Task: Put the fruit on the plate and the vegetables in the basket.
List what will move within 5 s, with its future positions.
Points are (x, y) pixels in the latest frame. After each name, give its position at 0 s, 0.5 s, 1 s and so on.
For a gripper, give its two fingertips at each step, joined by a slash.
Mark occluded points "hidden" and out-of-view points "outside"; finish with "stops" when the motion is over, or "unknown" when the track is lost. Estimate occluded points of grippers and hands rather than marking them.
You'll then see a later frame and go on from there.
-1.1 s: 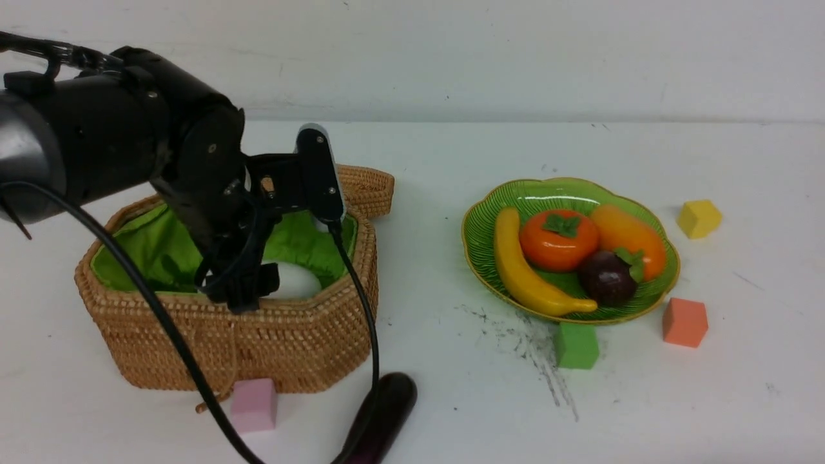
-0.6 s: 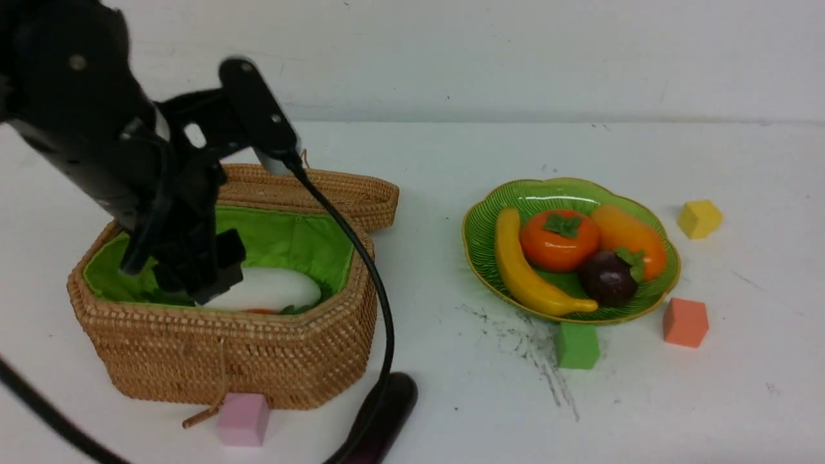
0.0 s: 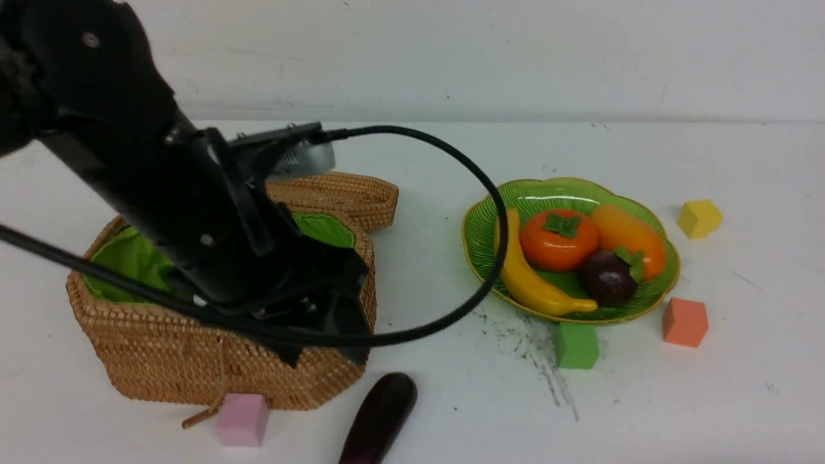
dark purple eggplant: (373, 430) (373, 430) (373, 430) (373, 430) (373, 430) (373, 430) (368, 417) (341, 372) (222, 201) (237, 258) hidden
robot's left gripper: (300, 346)/(359, 351) (349, 426)/(406, 446) (348, 428)/(404, 444) (354, 420)/(402, 437) (335, 375)/(389, 391) (345, 436)/(412, 453) (358, 455)/outside (340, 375)/(384, 390) (212, 185)/(241, 216) (215, 215)/(246, 262) (102, 252)/(147, 287)

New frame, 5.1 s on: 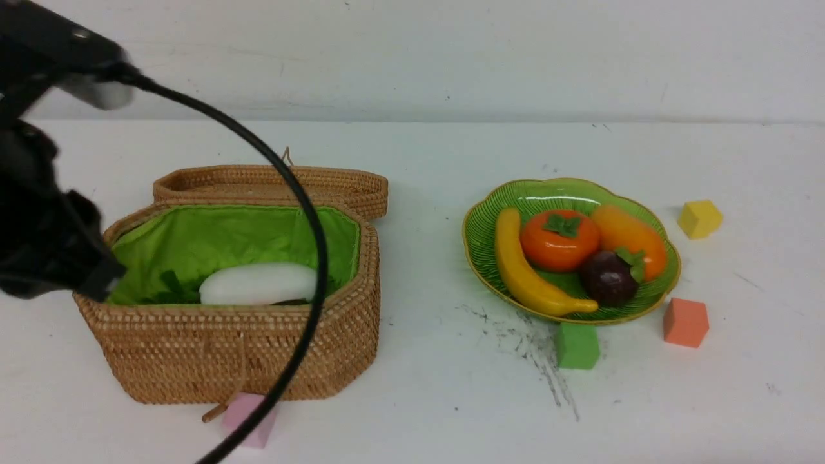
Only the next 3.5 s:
robot's left gripper: (71, 253)/(101, 272) outside outside (2, 453)/(2, 453) outside outside stops

